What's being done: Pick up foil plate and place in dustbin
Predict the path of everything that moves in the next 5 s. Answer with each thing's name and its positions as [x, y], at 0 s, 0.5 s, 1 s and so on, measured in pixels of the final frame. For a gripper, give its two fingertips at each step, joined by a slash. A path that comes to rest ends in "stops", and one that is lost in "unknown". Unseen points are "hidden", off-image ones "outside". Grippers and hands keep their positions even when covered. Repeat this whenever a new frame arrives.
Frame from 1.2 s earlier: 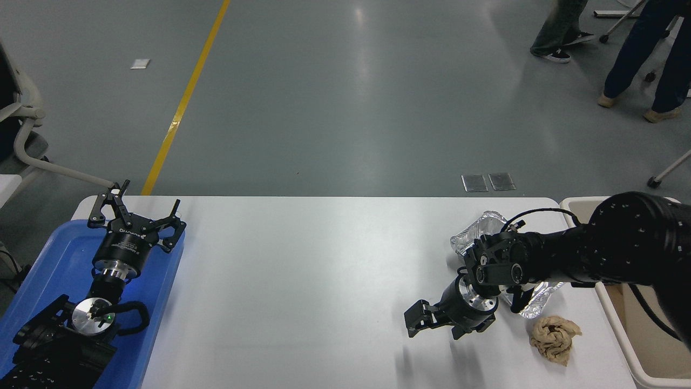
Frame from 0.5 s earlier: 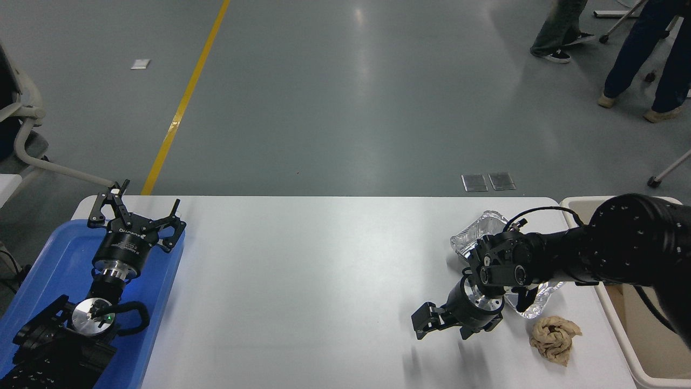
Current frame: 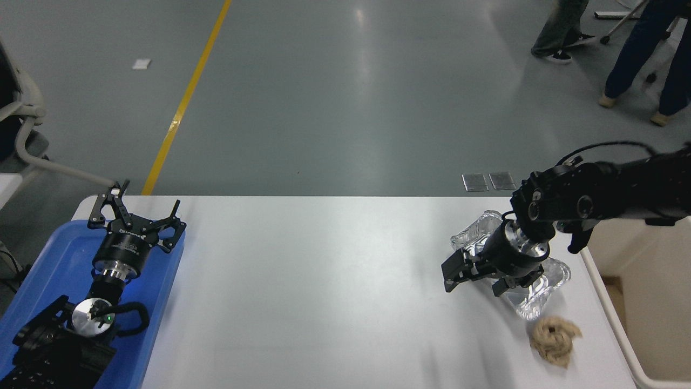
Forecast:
foil tray: [509, 264] [509, 264] [509, 264] [509, 264] [509, 264] [507, 263] [500, 258] [507, 228] [532, 161] [569, 111] [641, 126]
robot's right gripper: [467, 272]/[513, 278] [583, 202]/[648, 208] [636, 206]/outside [606, 246]/[661, 254] [552, 268]/[597, 284] [535, 283]/[557, 292] [535, 291]/[535, 291] [548, 261]/[548, 261] [591, 176]/[591, 176] [634, 130]/[634, 130] outside

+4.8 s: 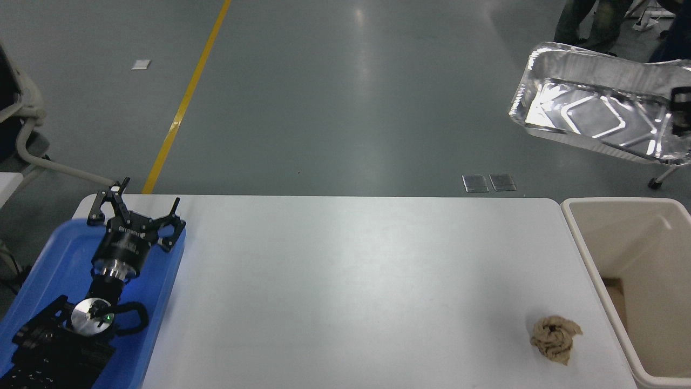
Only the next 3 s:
foil tray: [607, 104] [689, 157] [684, 226] [643, 273] hidden hidden hidden
robot's right gripper: outside outside outside [681, 297]/outside [671, 255]/outside [577, 198]/[625, 218] [496, 237]/[552, 234]

